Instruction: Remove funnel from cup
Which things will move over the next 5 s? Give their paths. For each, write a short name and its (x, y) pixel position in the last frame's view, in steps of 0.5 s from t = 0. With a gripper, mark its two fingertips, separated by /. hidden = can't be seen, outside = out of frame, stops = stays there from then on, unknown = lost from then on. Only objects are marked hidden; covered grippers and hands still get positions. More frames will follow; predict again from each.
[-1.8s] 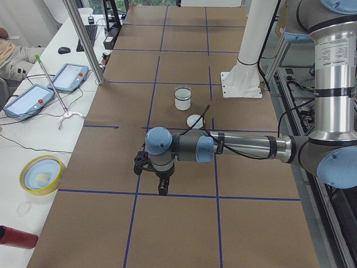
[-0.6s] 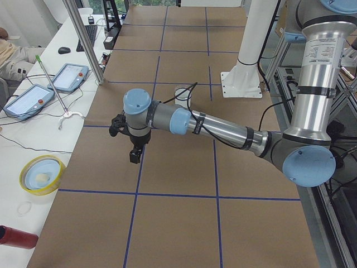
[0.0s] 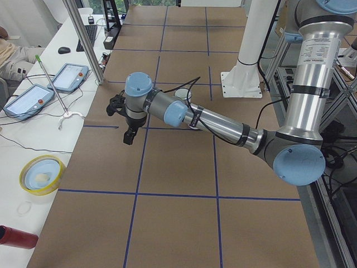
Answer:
clear funnel: (183, 91) hidden hidden hidden (183, 91) (183, 91) (183, 89) (181, 84) (165, 76) (146, 92) (128, 106)
black gripper: (127, 144)/(129, 142) (148, 113)/(149, 111) (161, 103)/(162, 101) (173, 96)/(174, 94) (181, 92)/(181, 89) (181, 89)/(182, 87) (182, 85)/(183, 83) (180, 78)/(181, 77) (160, 69)/(162, 68) (140, 84)/(142, 83) (122, 98)/(124, 97)

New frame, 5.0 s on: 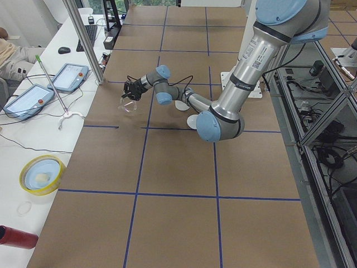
black gripper: (122, 98)/(124, 97) (125, 102)/(123, 97) (127, 105)/(122, 96) (140, 98)/(136, 86) (156, 92)/(153, 79) (175, 106)/(174, 97) (195, 122)/(195, 119) (197, 123)/(197, 120) (197, 123)/(197, 120) (197, 122)/(197, 119) (195, 119)/(196, 116)

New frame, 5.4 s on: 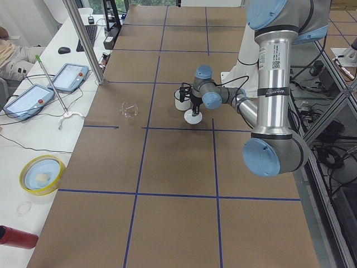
white round lid: (193, 117) (188, 103) (184, 90) (180, 92) (181, 92) (182, 93) (182, 93) stops
black gripper: (194, 116)/(195, 114) (189, 101)/(190, 99) (184, 88)/(185, 86) (181, 91)/(181, 89) (181, 91)/(182, 89) (182, 91)/(182, 89) (182, 92)/(183, 89) (183, 92)/(184, 90) (184, 92)/(185, 90) (183, 94)/(184, 91) (172, 99)/(173, 97)

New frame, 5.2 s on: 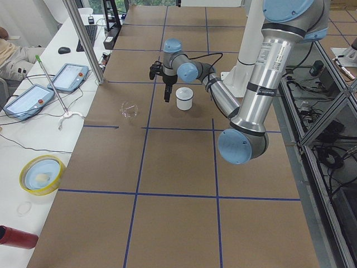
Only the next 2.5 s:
black gripper: (167, 102)/(167, 100) (161, 143)/(161, 140) (163, 185)/(163, 182) (167, 207)/(167, 204) stops

